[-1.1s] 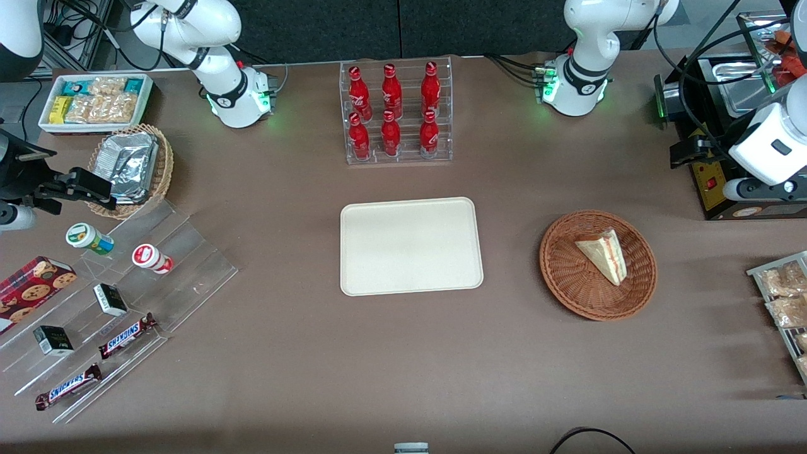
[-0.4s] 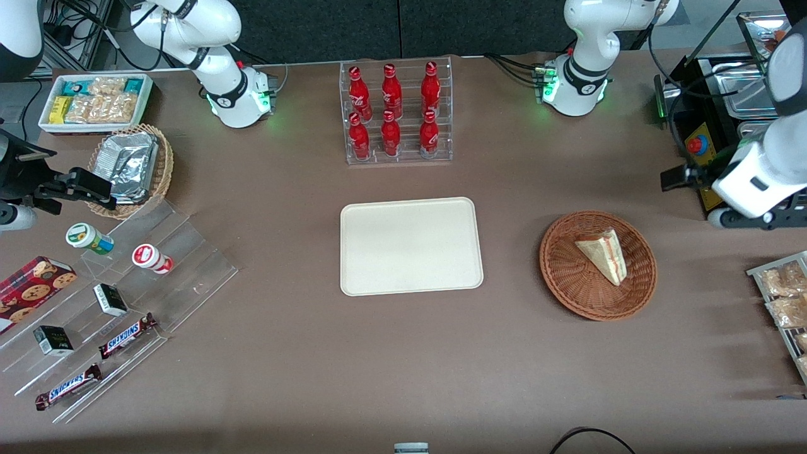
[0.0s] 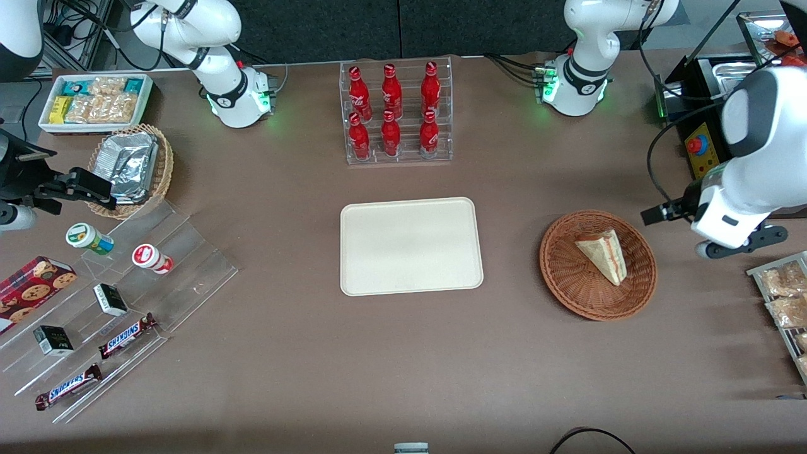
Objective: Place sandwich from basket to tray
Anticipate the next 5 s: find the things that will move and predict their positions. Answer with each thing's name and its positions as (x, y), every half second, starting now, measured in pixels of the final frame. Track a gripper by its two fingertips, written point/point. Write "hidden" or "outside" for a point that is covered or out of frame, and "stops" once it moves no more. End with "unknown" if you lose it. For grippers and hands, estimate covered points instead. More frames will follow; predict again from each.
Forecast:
triangular sandwich: (605, 255) (605, 255) (605, 255) (605, 255) (605, 255) (605, 255) (612, 252) (589, 248) (505, 246) (444, 245) (416, 247)
gripper: (647, 220)/(689, 207) (621, 239)/(652, 220) (608, 246)/(634, 226) (600, 252)/(624, 231) (592, 256)/(616, 235) (591, 254)/(606, 240) (602, 245)/(608, 240) (589, 230)/(595, 227) (493, 227)/(500, 225) (434, 228)/(440, 227) (410, 234)/(415, 233)

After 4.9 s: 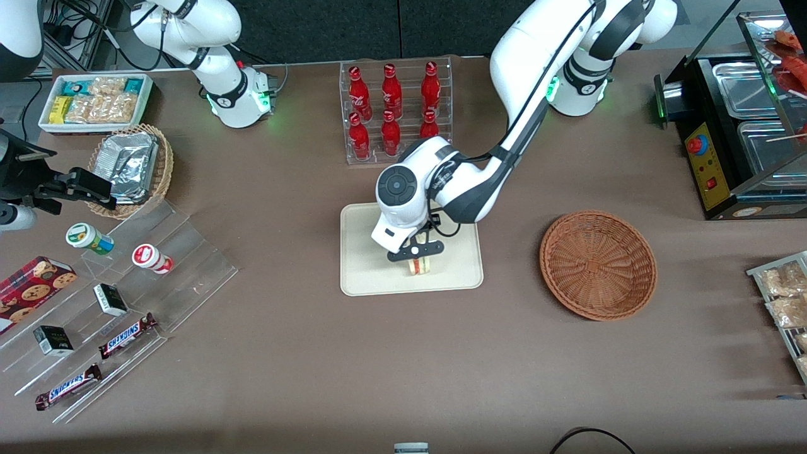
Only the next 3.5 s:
gripper: (413, 234)/(418, 233) (402, 233)/(408, 232) (400, 229)/(409, 228) (389, 230)/(421, 224) (426, 225)/(465, 211) (520, 197)/(565, 181) (621, 176)/(671, 166) (680, 153)/(731, 150)

